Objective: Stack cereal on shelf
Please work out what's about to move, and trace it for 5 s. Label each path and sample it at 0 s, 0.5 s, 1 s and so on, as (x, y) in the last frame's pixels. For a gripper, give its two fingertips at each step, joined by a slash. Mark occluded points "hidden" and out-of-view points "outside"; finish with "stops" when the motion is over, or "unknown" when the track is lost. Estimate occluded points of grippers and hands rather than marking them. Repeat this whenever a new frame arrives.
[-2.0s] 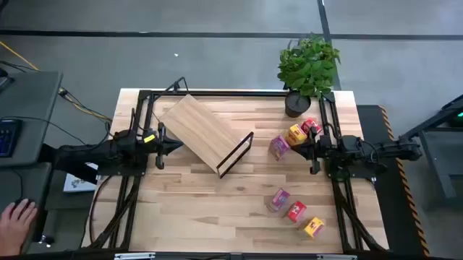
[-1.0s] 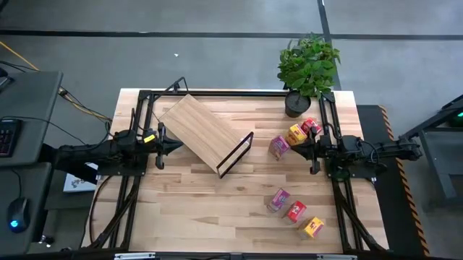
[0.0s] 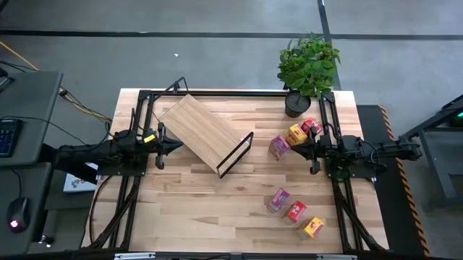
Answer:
yellow cereal box: (295, 136) (295, 136) (295, 136) (295, 136) (295, 136) (295, 136) hidden hidden hidden (249, 110) (231, 124)
robot's right gripper: (290, 147)/(290, 147) (290, 147)/(290, 147) (290, 147)/(290, 147) (303, 121)/(304, 121) (293, 126)/(303, 119) (293, 135)/(305, 130) (291, 137)/(303, 131) (294, 136)/(301, 132) (283, 123)/(286, 121) (250, 112)/(253, 108) (232, 122)/(235, 119)

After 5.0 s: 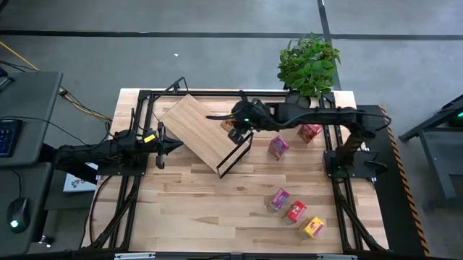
yellow cereal box: (231, 124) (231, 131) hidden hidden hidden hidden (231, 136) stops
robot's right gripper: (232, 122)/(235, 119) (231, 129)/(234, 126) (231, 134)/(234, 131) (230, 135)/(236, 129) (229, 136)/(235, 130) (227, 140)/(234, 134) (227, 138)/(234, 132) (228, 140)/(234, 134) (227, 138)/(236, 130) (227, 134)/(236, 124) (244, 135)/(251, 122)

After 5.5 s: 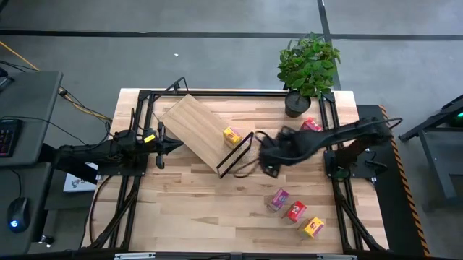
yellow cereal box: (311, 228) (311, 228) (311, 228) (311, 228) (311, 228) (311, 228) (311, 228) (311, 228) (311, 228) (296, 227) (278, 227)
robot's right gripper: (268, 157)/(275, 143) (279, 180)/(279, 166) (308, 228)/(298, 213) (330, 240)/(317, 225) (331, 238)/(317, 222) (324, 236)/(311, 223) (321, 233)/(309, 219) (321, 233)/(310, 219) (318, 235)/(307, 221) (319, 238)/(313, 231) outside/(306, 259)

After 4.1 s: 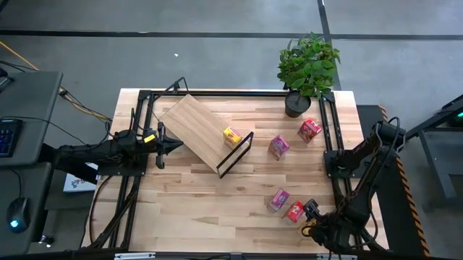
yellow cereal box: (231, 136) (231, 136) (231, 136) (233, 136) (235, 136) (238, 136) (242, 133) hidden (255, 126) stops
yellow cereal box: (311, 228) (293, 227) (274, 226) (257, 204) (241, 167) (224, 130) (221, 129) hidden hidden hidden hidden
robot's right gripper: (317, 236)/(307, 222) (322, 244)/(316, 239) (297, 255)/(292, 248) (233, 167)/(233, 159) (212, 137)/(213, 131) (221, 123)/(225, 119) (222, 128)/(226, 124) (227, 133)/(231, 129) (229, 141)/(232, 136) (229, 140)/(233, 135) (226, 140)/(234, 131)

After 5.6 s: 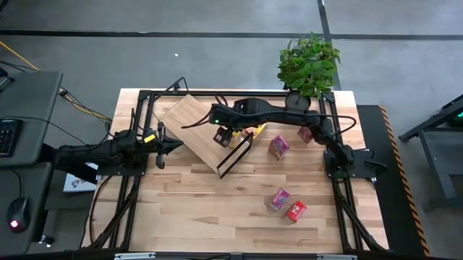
robot's right gripper: (224, 130)/(231, 120) (244, 127)/(250, 115) (285, 144)/(292, 133) (278, 142)/(286, 134) (272, 142)/(280, 134) (273, 144)/(280, 136) (272, 142)/(281, 134) (273, 140)/(281, 133) (272, 144)/(281, 137) (269, 145)/(279, 138) (266, 146)/(275, 138)

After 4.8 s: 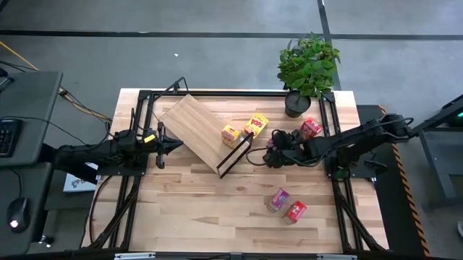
purple cereal box: (276, 147) (277, 147) (278, 146) (279, 146) (279, 145) (278, 146) (277, 148) (275, 149) (259, 149) (229, 131) (208, 120)
robot's right gripper: (266, 147)/(275, 139) (267, 145)/(276, 138) (267, 147)/(277, 139) (271, 146)/(284, 133) (274, 145)/(287, 133) (270, 150)/(283, 139) (273, 149)/(281, 142) (273, 148)/(278, 144) (253, 143)/(256, 137) (212, 119)/(215, 112) (207, 120)/(210, 115)

